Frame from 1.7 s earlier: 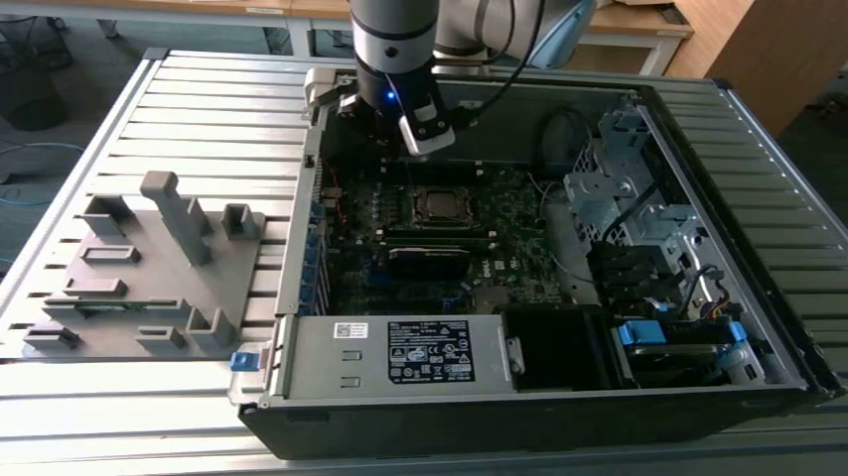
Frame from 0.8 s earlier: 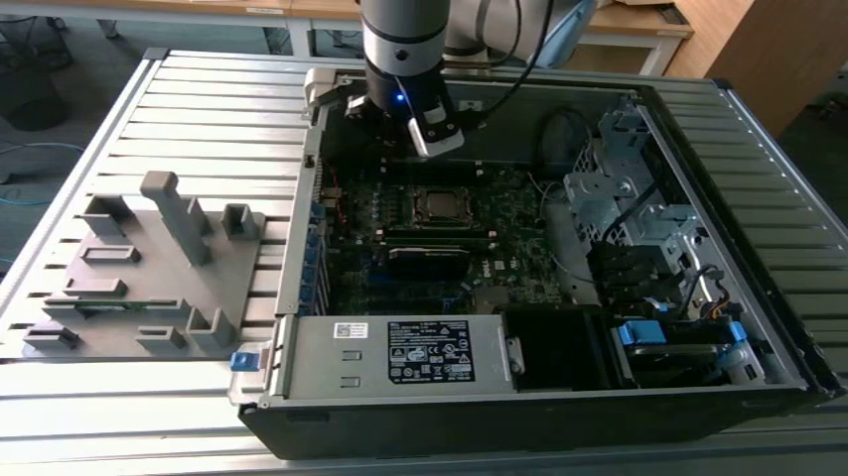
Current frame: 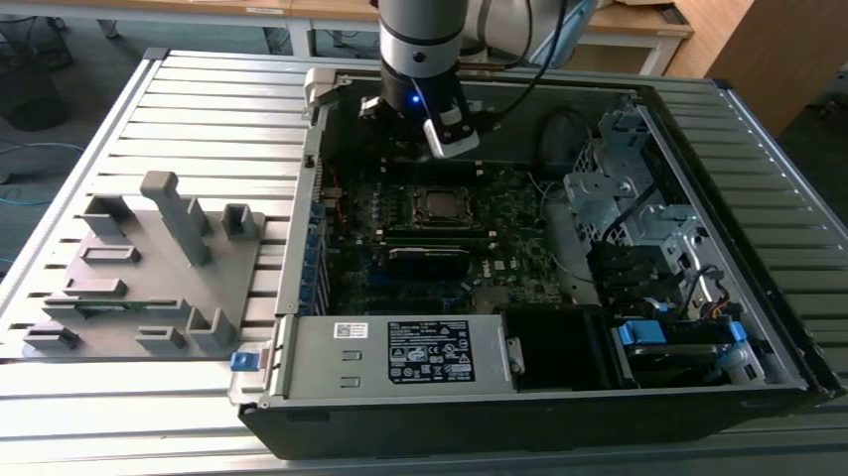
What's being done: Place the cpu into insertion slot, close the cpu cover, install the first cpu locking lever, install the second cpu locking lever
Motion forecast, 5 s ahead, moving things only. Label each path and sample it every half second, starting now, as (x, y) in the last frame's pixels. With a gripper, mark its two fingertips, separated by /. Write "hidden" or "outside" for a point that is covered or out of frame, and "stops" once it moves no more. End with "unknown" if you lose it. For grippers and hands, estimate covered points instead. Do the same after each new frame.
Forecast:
metal cpu locking lever: (416, 165) (420, 168) (424, 170) (428, 172) stops
gripper: (413, 157)/(413, 157) (420, 157)/(420, 157) (420, 158)/(420, 158) (420, 160)/(420, 160) (420, 161)/(420, 161) (420, 164)/(420, 164) (422, 167)/(422, 167) stops

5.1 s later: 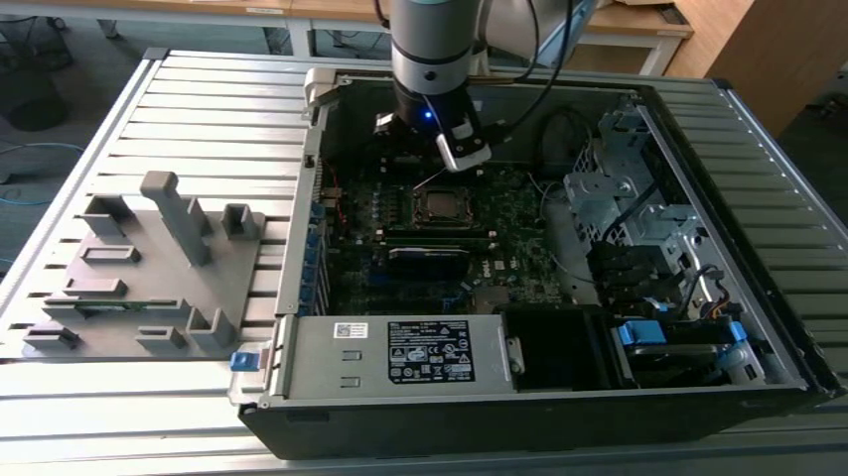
gripper: (428, 169)/(428, 169) (429, 169)/(429, 169) (431, 170)/(431, 170) (434, 171)/(434, 171) (439, 172)/(439, 172) stops

